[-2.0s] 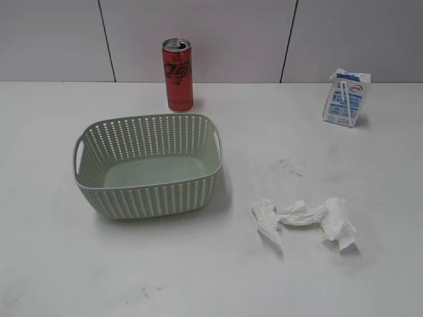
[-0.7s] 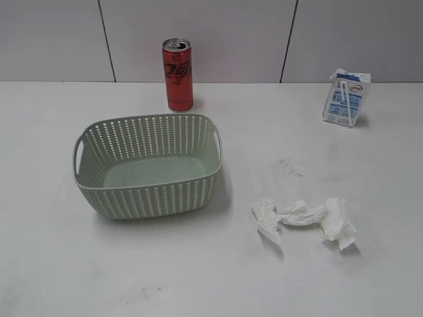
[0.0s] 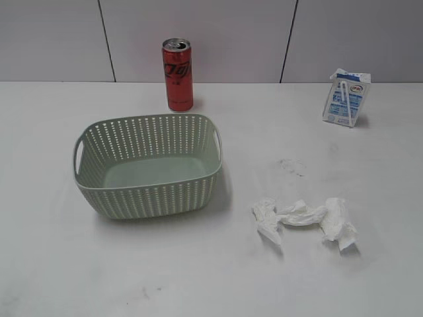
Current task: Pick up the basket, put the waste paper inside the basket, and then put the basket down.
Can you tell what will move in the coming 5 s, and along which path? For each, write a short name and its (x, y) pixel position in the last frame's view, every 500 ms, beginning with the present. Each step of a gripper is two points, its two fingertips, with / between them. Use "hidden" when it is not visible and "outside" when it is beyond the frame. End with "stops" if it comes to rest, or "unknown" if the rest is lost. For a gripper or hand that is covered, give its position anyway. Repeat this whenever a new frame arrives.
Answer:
green perforated plastic basket: (148, 166) (148, 166) (147, 167) (145, 167) (143, 167) (142, 167) (140, 166) (139, 165) (139, 165) (137, 164) (134, 164)
large crumpled white tissue: (338, 223) (338, 223) (338, 223) (338, 223) (338, 223) (338, 224) (339, 224) (323, 185) (295, 119) (249, 123) (189, 173)
robot's left gripper: outside outside (60, 159)/(99, 160) (84, 179)/(104, 179) (87, 170)/(87, 170) (85, 174)/(85, 174) (87, 171)/(87, 171) stops
robot's right gripper: outside outside outside outside outside (408, 218)/outside (328, 222)/(363, 212) (338, 228)/(347, 226) (347, 167)/(348, 166) (180, 111)/(186, 109) (191, 110)/(228, 96)

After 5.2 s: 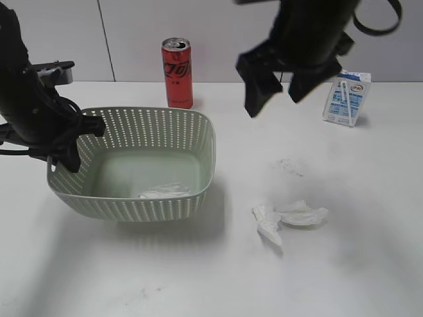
green perforated plastic basket: (133, 164) (132, 164) (132, 165) (130, 164) (128, 163) (111, 162) (91, 162) (90, 163) (106, 163) (127, 161) (156, 161)
large crumpled white tissue: (165, 193) (165, 194) (164, 195) (163, 194) (161, 192) (147, 190) (129, 189) (127, 190) (143, 192) (163, 190) (183, 186)
small crumpled white tissue: (301, 215) (309, 200) (316, 184) (283, 175) (221, 170) (173, 166) (154, 167) (153, 168) (169, 169) (188, 164) (210, 164)
narrow crumpled white tissue: (267, 221) (267, 221) (267, 221) (267, 221) (267, 221) (267, 221) (268, 221) (268, 221) (214, 135) (174, 133) (180, 169)
robot's left gripper: (81, 168)/(81, 168) (80, 171)/(80, 171) (80, 171)/(80, 171) (82, 169)/(82, 169) (82, 169)/(82, 169) (56, 166)/(56, 166) (39, 168)/(39, 168) (38, 170)/(38, 170) (46, 168)/(46, 168) (82, 166)/(82, 166) (115, 158)/(115, 158)
robot's right gripper: (251, 114)/(288, 101) (292, 209)/(324, 198) (304, 219)/(309, 217) (223, 76)/(225, 75) (151, 129)/(189, 115) (231, 184)/(265, 165) (255, 222)/(289, 209) (250, 233)/(274, 224) (224, 136)/(226, 135) (144, 135)/(167, 126) (250, 90)/(287, 82)

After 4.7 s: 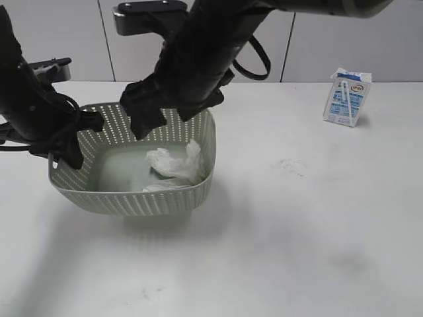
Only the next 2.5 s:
green perforated plastic basket: (133, 159) (168, 161) (184, 164) stops
large crumpled white tissue: (169, 188) (191, 185) (200, 185) stops
small crumpled white tissue: (194, 161) (219, 165) (229, 170) stops
narrow crumpled white tissue: (170, 164) (186, 172) (192, 177) stops
robot's left gripper: (84, 165)/(84, 165) (135, 161)/(135, 161) (120, 160)/(155, 156) outside/(15, 95) outside outside
robot's right gripper: (141, 136)/(180, 120) (324, 72)/(365, 67) outside outside outside outside

